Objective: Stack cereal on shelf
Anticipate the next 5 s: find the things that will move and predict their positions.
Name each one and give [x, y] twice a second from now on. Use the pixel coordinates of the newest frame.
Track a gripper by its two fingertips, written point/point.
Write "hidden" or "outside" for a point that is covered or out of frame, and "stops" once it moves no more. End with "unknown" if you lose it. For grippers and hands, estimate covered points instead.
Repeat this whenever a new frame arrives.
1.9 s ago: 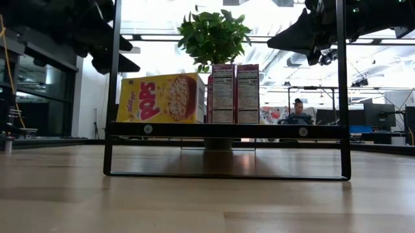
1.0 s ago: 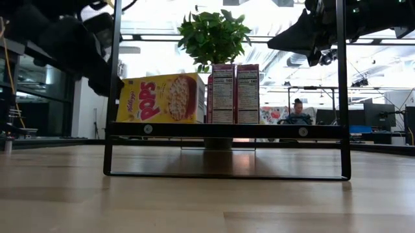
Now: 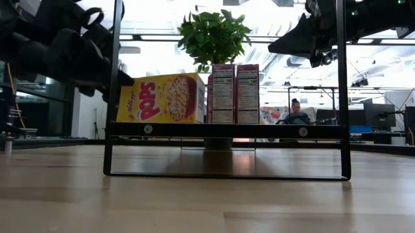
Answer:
yellow Pops cereal box: [161, 100] [161, 100] [161, 100] [161, 86] [172, 42] [185, 20] [195, 21] [200, 23] [219, 32] [266, 53] [265, 64]
robot's left gripper: [149, 100]/[134, 84] [157, 116]/[143, 101] [153, 118]/[140, 105] [149, 109]/[141, 101] [152, 77]/[146, 69] [174, 3]/outside [179, 33]/[177, 25] [185, 29]/[182, 22] [185, 27]/[182, 17] [161, 8]/outside outside
robot's right gripper: [269, 48]/[269, 48] [270, 50]/[270, 50] [270, 50]/[270, 50] [270, 50]/[270, 50] [267, 23]/[267, 28] outside outside/[218, 14] [207, 19]/[210, 38] [209, 23]/[209, 33] [267, 45]/[261, 53] [290, 21]/[282, 37]

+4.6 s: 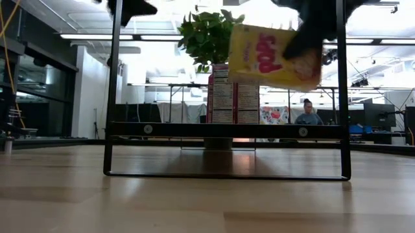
yellow Pops cereal box: [276, 58] [262, 65] [248, 73] [235, 80] [235, 80] [240, 80] [254, 81] [265, 81] stops
robot's left gripper: [158, 10]/outside outside [157, 2]/outside [158, 7]/outside [164, 89]/[164, 83] [202, 96]/[202, 96] [210, 92]/[210, 92] [208, 92]/[208, 92] [188, 80]/[188, 80] [184, 85]/[184, 85] [185, 84]/[185, 84]
robot's right gripper: [284, 58]/[278, 67] [282, 27]/[275, 41] [241, 66]/[239, 75] [241, 90]/[240, 97] [242, 93]/[240, 99] [242, 93]/[241, 100] [244, 98]/[242, 107] [250, 107]/[246, 117] [281, 98]/[273, 108] [319, 98]/[310, 106] [306, 87]/[305, 87]

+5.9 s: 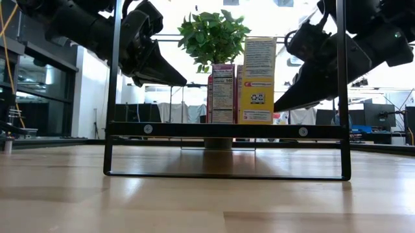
yellow Pops cereal box: [257, 82] [246, 82] [234, 82] [227, 82] [220, 82] stops
robot's left gripper: [185, 83]/[185, 83] [185, 84]/[185, 84] [178, 86]/[178, 86] [171, 85]/[171, 85] [171, 84]/[171, 84] [172, 84]/[172, 84] [173, 81]/[173, 81] [168, 60]/[168, 60] [151, 84]/[151, 84] [148, 88]/[148, 88] [146, 38]/[146, 38]
robot's right gripper: [271, 109]/[271, 109] [272, 106]/[272, 106] [256, 115]/[256, 115] [240, 129]/[240, 129] [246, 115]/[246, 115] [241, 107]/[241, 107] [244, 101]/[244, 101] [249, 82]/[249, 82] [237, 23]/[237, 23] [257, 26]/[263, 33] [373, 60]/[396, 69]

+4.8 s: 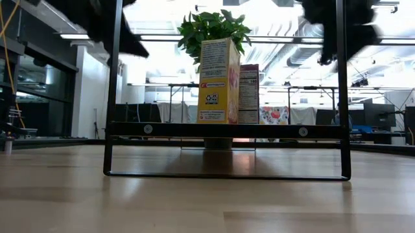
yellow Pops cereal box: hidden hidden hidden hidden hidden hidden hidden [331, 34] [295, 45] [283, 75] [268, 76]
robot's left gripper: [148, 58]/[148, 58] [144, 30]/[144, 30] stops
robot's right gripper: [319, 63]/[331, 72] outside outside outside outside outside outside [326, 24]/[335, 30] [289, 31]/[294, 40] [280, 61]/[282, 68] [266, 60]/[270, 67]

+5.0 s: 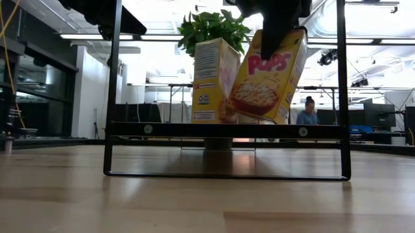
yellow Pops cereal box: [268, 76] [269, 76] [268, 76] [263, 80] [260, 82] [260, 82] [260, 82] [259, 81] [257, 80] [260, 78] [263, 78]
robot's left gripper: [146, 31]/[146, 31] [146, 31]/[146, 31] [145, 32]/[145, 32] [145, 32]/[145, 32] [145, 32]/[145, 32] [145, 33]/[145, 33] [145, 33]/[145, 33] [146, 38]/[146, 38] [153, 89]/[153, 89] [180, 103]/[180, 103] [185, 103]/[185, 103]
robot's right gripper: [266, 60]/[270, 67] [267, 60]/[271, 67] [270, 57]/[273, 65] [257, 58]/[265, 70] [262, 34]/[266, 53] [319, 50]/[314, 56] [285, 98]/[286, 99] [275, 105]/[275, 105] [279, 100]/[279, 100] [280, 91]/[280, 91] [290, 78]/[290, 78]

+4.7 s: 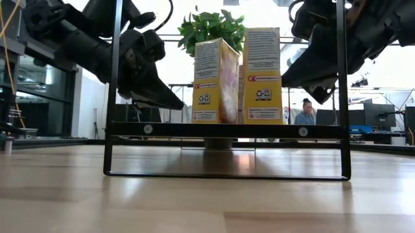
yellow Pops cereal box: [263, 78] [263, 78] [261, 78] [255, 81] [251, 83] stops
robot's left gripper: [182, 106]/[182, 106] [185, 103]/[185, 103] [185, 102]/[185, 102] [187, 96]/[187, 96] [189, 85]/[189, 85] [186, 82]/[186, 82] [153, 46]/[153, 46] [125, 64]/[125, 64] stops
robot's right gripper: [281, 85]/[281, 85] [291, 65]/[291, 65] [272, 84]/[272, 84] [264, 87]/[264, 87] [261, 94]/[261, 94] [265, 97]/[265, 97] [292, 83]/[292, 83] [299, 72]/[299, 72] [328, 78]/[328, 78] [310, 64]/[310, 64] [321, 59]/[321, 59]

